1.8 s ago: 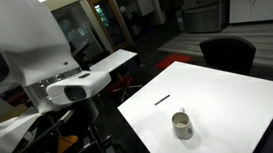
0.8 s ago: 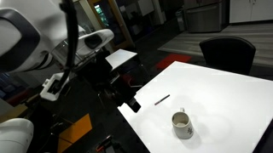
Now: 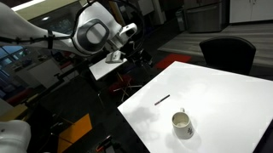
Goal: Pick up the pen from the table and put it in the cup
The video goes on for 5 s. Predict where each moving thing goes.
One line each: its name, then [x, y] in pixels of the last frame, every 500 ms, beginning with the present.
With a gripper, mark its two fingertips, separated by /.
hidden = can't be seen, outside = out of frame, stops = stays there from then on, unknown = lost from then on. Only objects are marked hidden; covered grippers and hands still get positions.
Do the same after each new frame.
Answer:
dark pen: [162, 100] [162, 100] [162, 100] [162, 100] [162, 100] [162, 100] [162, 100] [162, 100] [161, 98] [160, 95] [155, 84]
gripper: [152, 66]/[141, 66] [157, 72]/[148, 69] [160, 87]/[151, 82] [161, 87]/[152, 82] [162, 89]/[154, 85] [166, 94]/[158, 89] [166, 98]/[160, 92] [166, 99]/[162, 95] [165, 98]/[164, 97] [164, 93]/[163, 92] [159, 82]/[158, 81]

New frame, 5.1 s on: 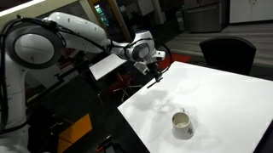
dark pen: [155, 83] [156, 84] [158, 85] [165, 85] [172, 85] [175, 88] [178, 91] [180, 91] [182, 92] [184, 97] [185, 102]
gripper: [159, 81]/[158, 81] [155, 83]/[154, 82] [158, 85]/[158, 84] [169, 83]/[168, 82] [178, 81]/[178, 80] [184, 83]/[185, 82] [179, 89]/[181, 88] [180, 90]/[181, 89] [183, 90]/[186, 89] [187, 91]/[189, 90] [186, 100]/[187, 99]

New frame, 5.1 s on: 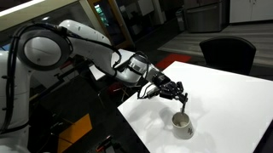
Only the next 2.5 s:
dark pen: [184, 104] [182, 112] [177, 115] [182, 120] stops
gripper: [185, 102]/[186, 101] [182, 109]/[184, 108] [178, 112]/[187, 105] [176, 112]/[188, 103] [176, 106]/[189, 97] [171, 89]/[187, 78]

